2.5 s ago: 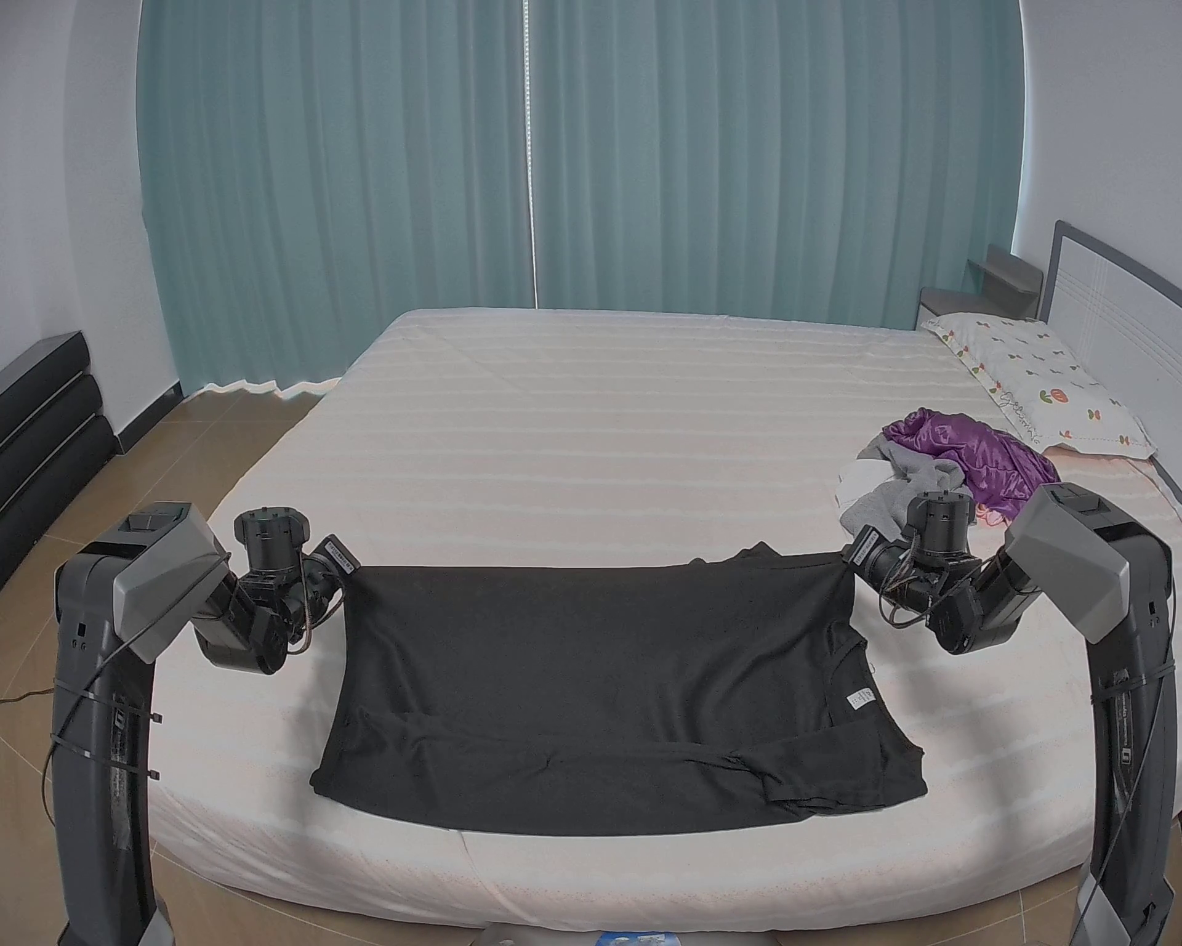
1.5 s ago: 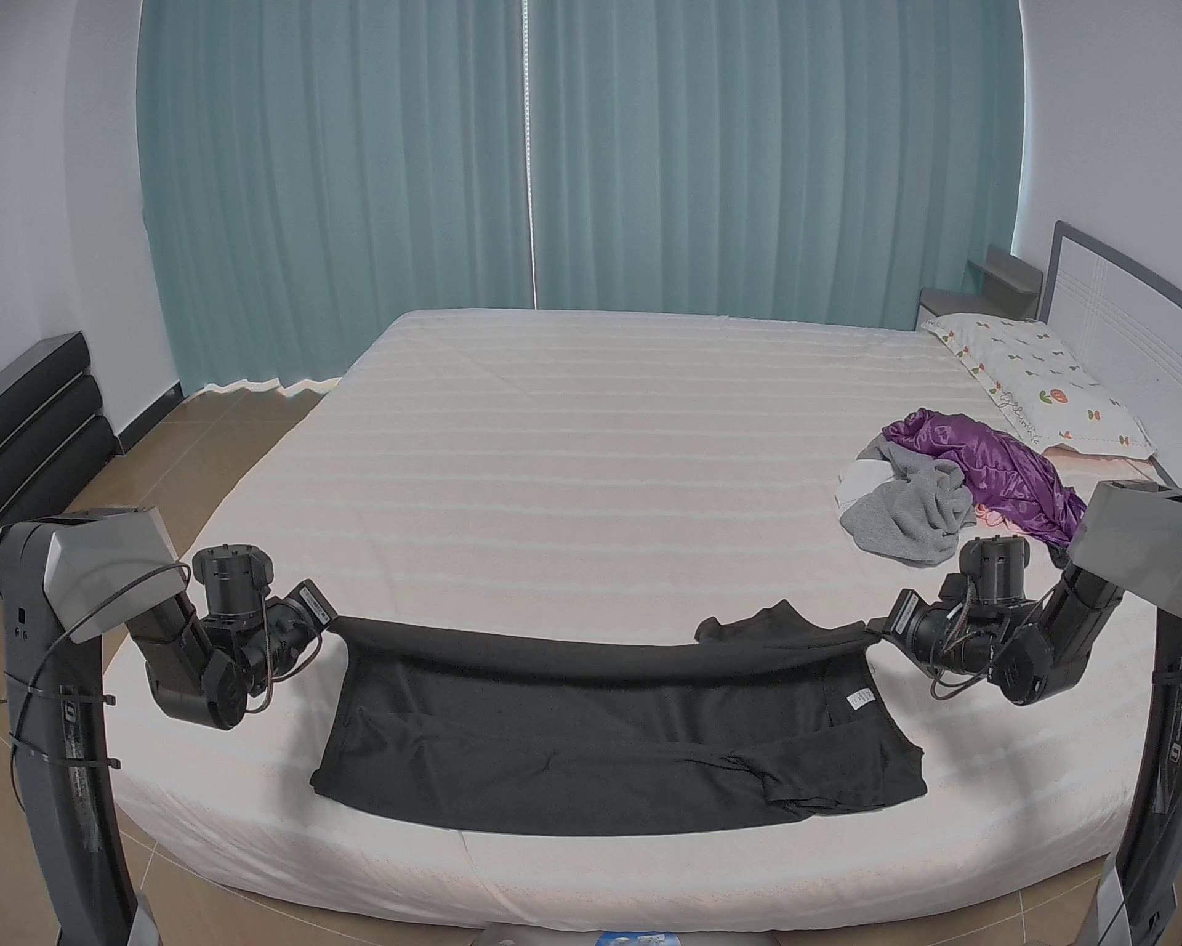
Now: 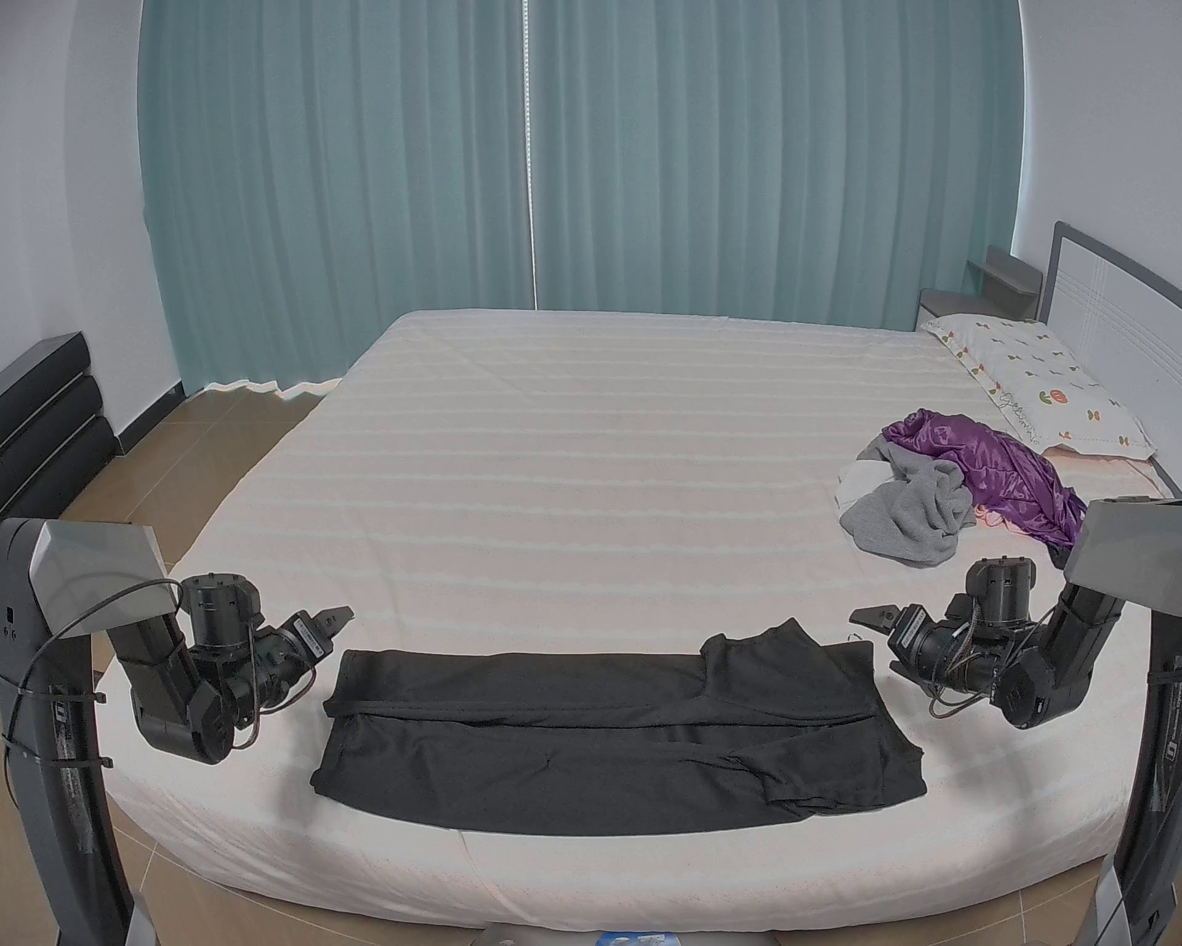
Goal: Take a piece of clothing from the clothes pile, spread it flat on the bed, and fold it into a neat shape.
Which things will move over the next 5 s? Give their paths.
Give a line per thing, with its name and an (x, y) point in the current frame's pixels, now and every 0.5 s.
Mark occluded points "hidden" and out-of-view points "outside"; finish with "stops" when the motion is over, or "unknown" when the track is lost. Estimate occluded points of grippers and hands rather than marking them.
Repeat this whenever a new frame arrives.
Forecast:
robot's left gripper: (314, 638) (349, 617) (358, 651) (343, 646) (343, 647) (343, 646) (343, 648) (337, 637) (316, 649) stops
robot's right gripper: (888, 645) (879, 637) (878, 644) (877, 646) (879, 648) (873, 647) (876, 638) (890, 622) (867, 613) (838, 658) (837, 667)

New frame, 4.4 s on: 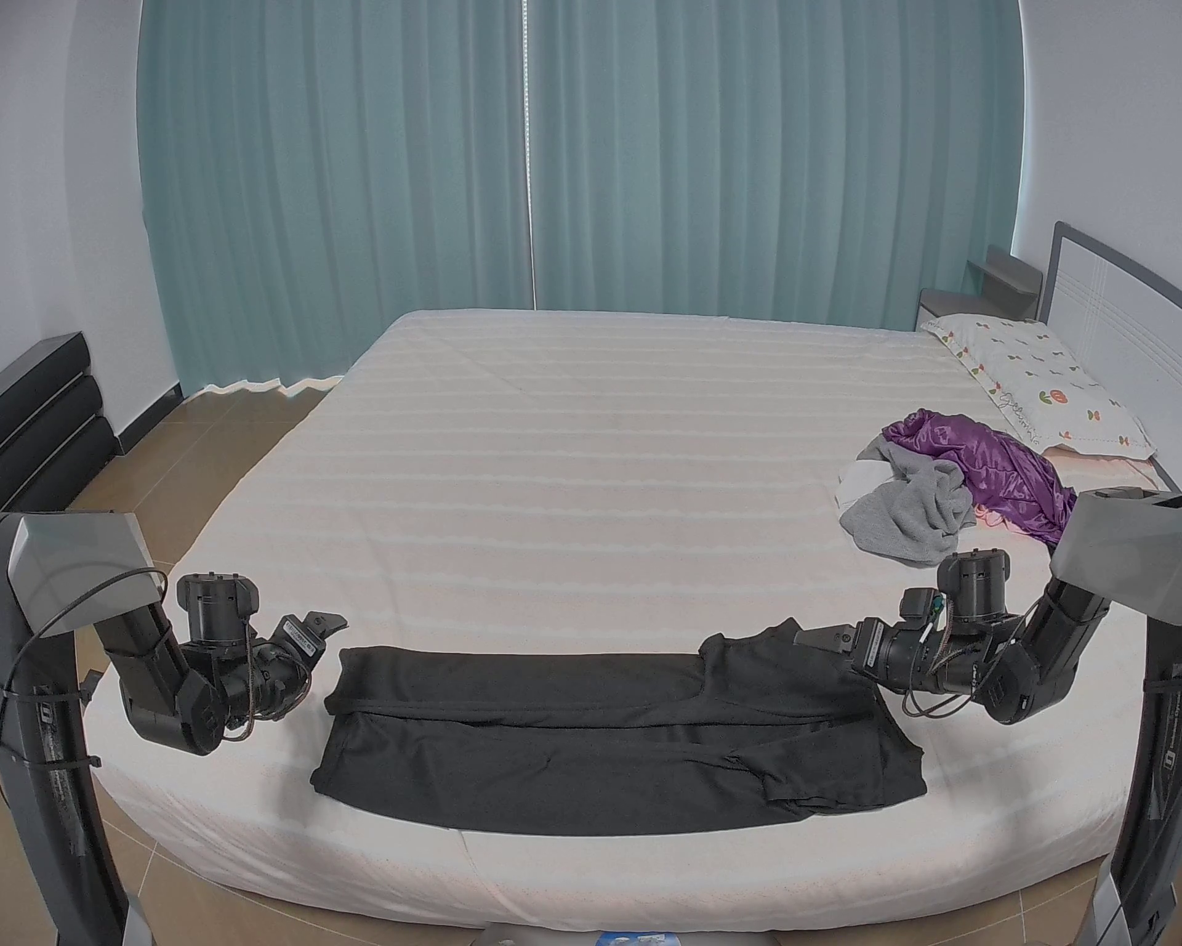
robot's left gripper: (312, 655) (312, 657) (312, 655) (312, 655) (312, 656) (323, 666) (339, 692) (339, 691) (332, 678) (331, 675) (329, 667)
robot's right gripper: (840, 654) (836, 664) (841, 680) (861, 686) (871, 705) (880, 709) (887, 681) (882, 694) (861, 714) (849, 703) (860, 680)

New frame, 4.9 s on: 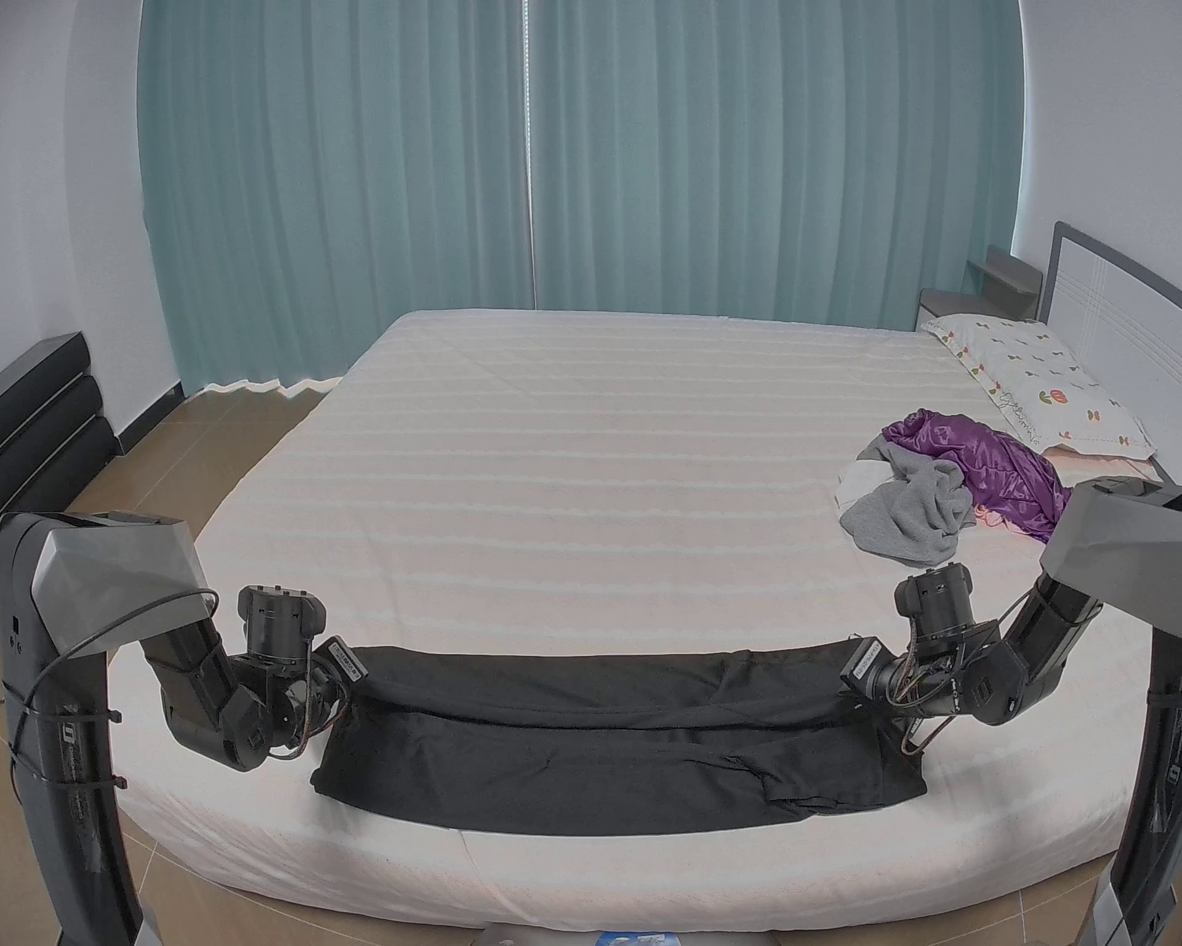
black shirt: (617, 737) (613, 709) (613, 720) (616, 734) stops
robot's left gripper: (330, 672) (317, 586) (313, 593) (317, 668) (329, 701) (336, 637) (351, 640) (332, 638) (335, 641) stops
robot's right gripper: (858, 692) (855, 589) (857, 609) (868, 677) (868, 701) (868, 645) (868, 647) (863, 643) (864, 643) (871, 640) (884, 634)

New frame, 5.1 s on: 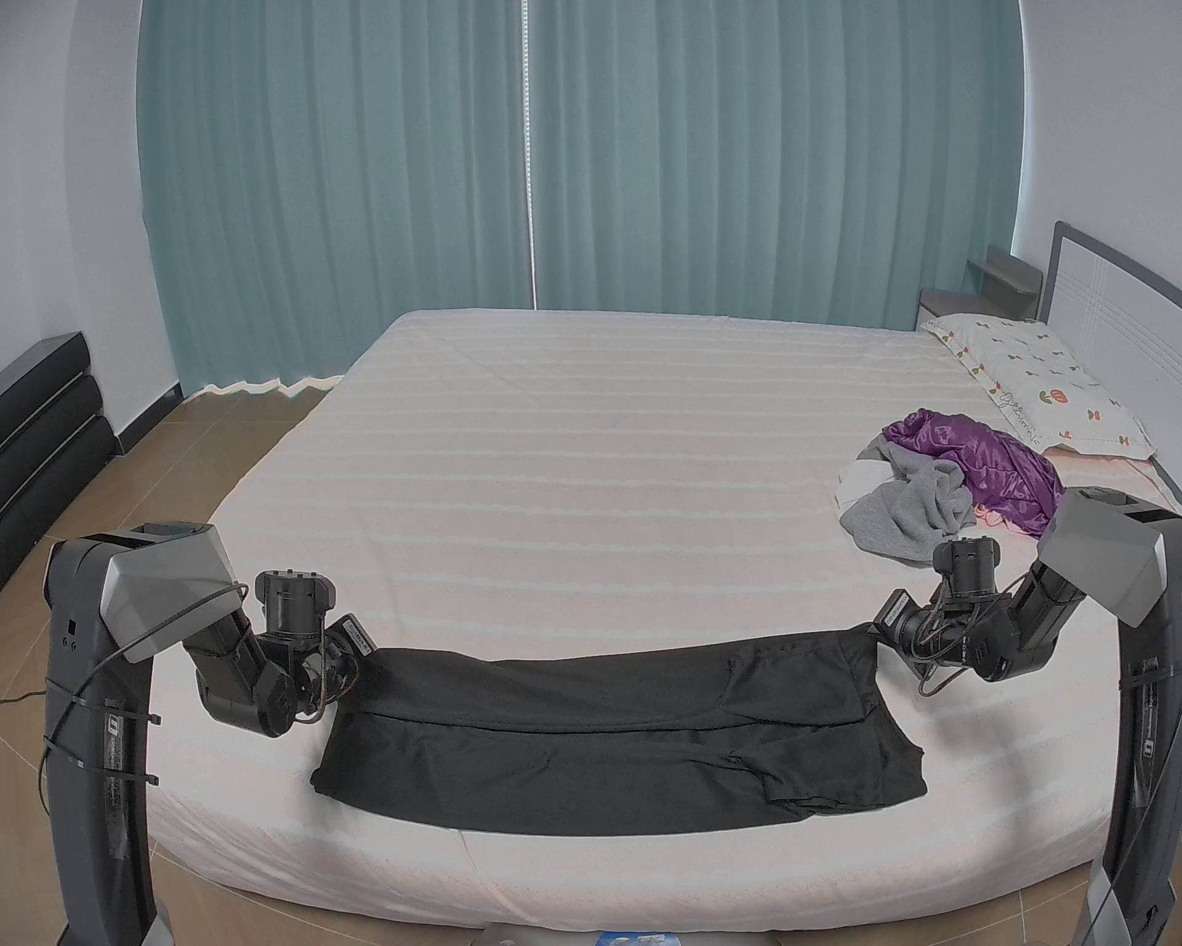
robot's left gripper: (344, 645) (347, 646) (332, 667) (356, 709) (364, 713) (350, 712) stops
robot's right gripper: (885, 634) (890, 633) (902, 679) (904, 697) (902, 699) (900, 706) (893, 719) (887, 731) (887, 736) (898, 713) (896, 712)

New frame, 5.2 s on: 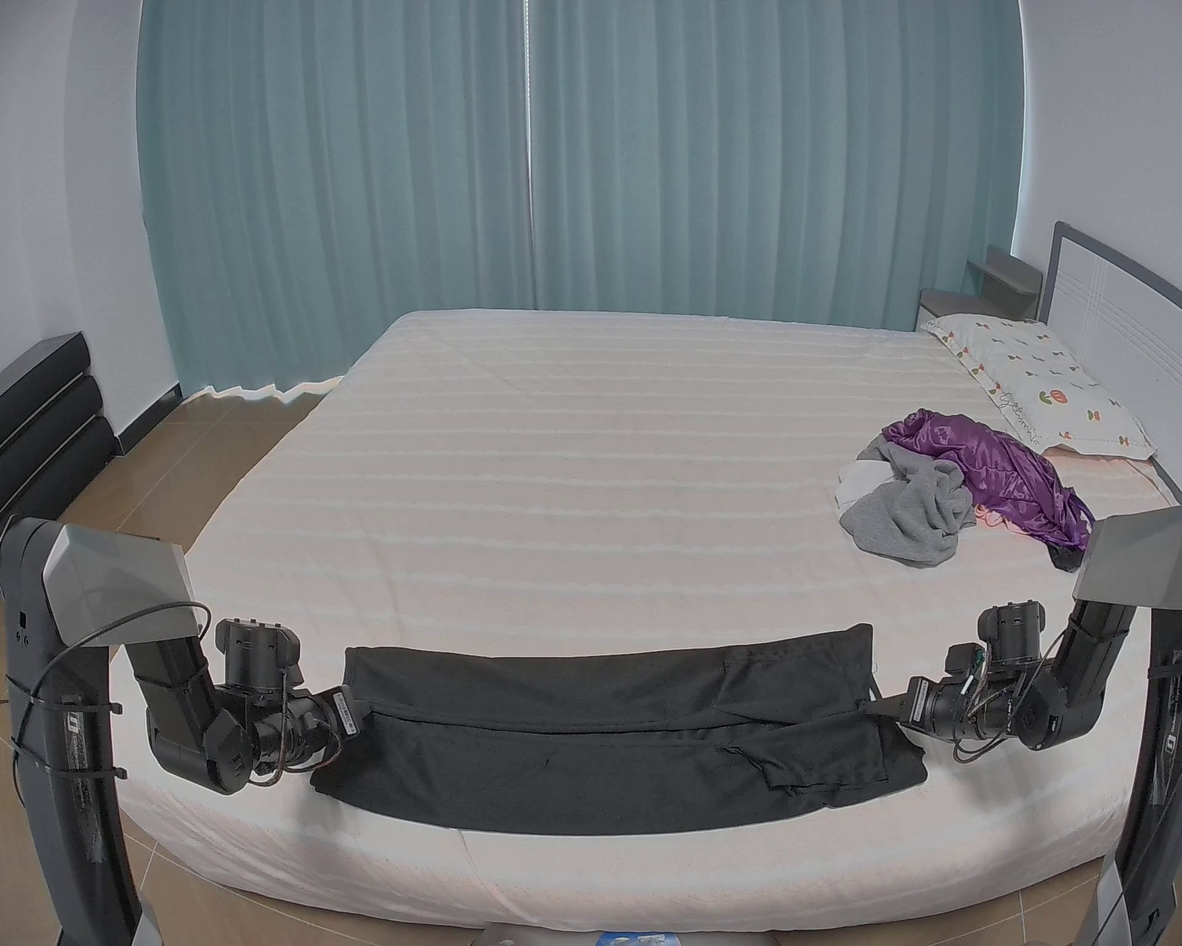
black shirt: (619, 734) (619, 734) (619, 734) (619, 734) (619, 734) (619, 734) (619, 731) (619, 727) (619, 723) (620, 715) (614, 708)
robot's left gripper: (341, 713) (324, 693) (328, 660) (335, 642) (350, 684) (359, 701) (373, 707) (372, 706) (374, 701) (381, 672) (386, 663)
robot's right gripper: (895, 712) (905, 689) (905, 671) (905, 675) stops

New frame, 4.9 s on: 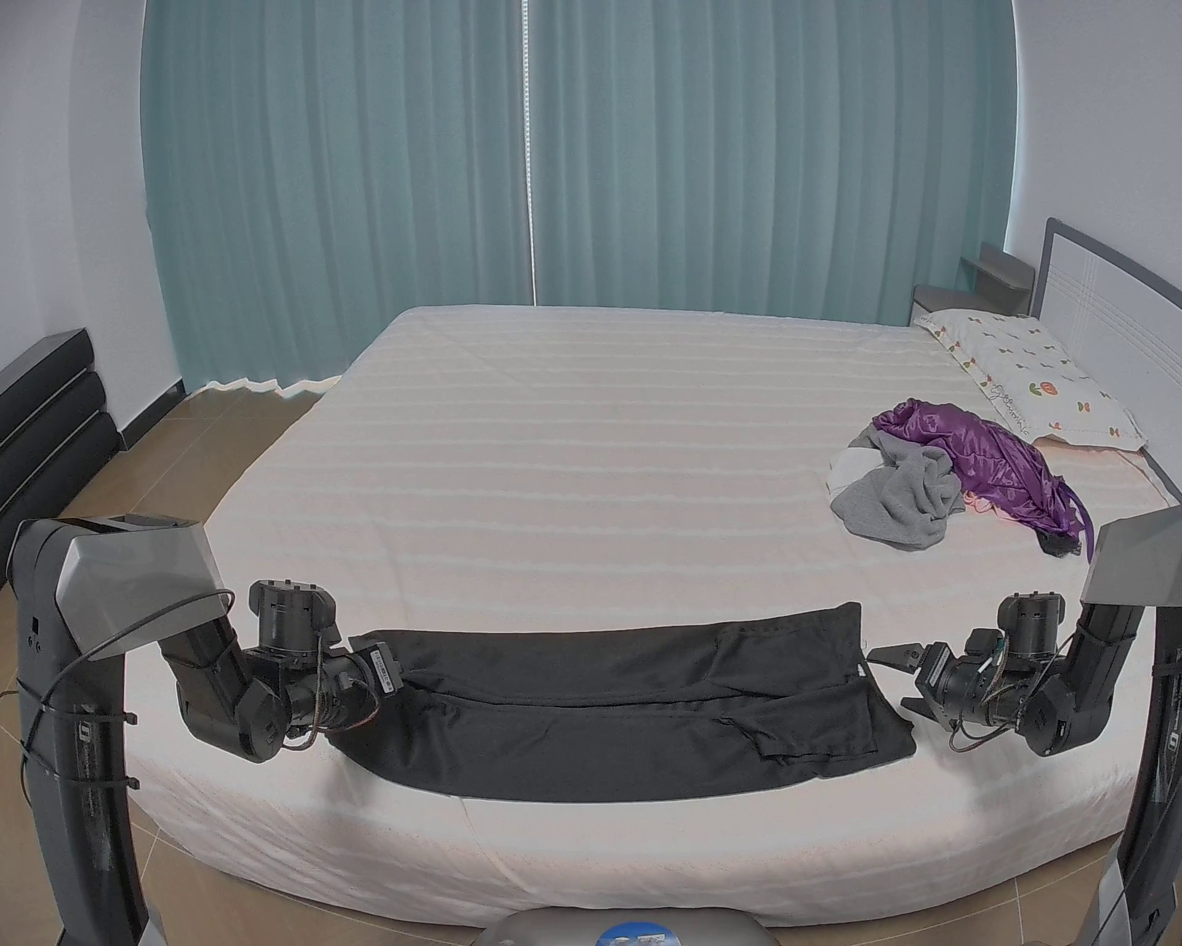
black shirt: (621, 708) (593, 709) (555, 710) (509, 712) (478, 719) (478, 721) (488, 721) (564, 721) (639, 722) (677, 727) (682, 734)
robot's left gripper: (385, 670) (396, 643) (436, 638) (504, 633) (545, 654) (516, 653) (417, 658) (394, 668) stops
robot's right gripper: (904, 682) (904, 681) (904, 681) (904, 682) (904, 682) (904, 683) (903, 684) (903, 683) (864, 691) (807, 714) (746, 727)

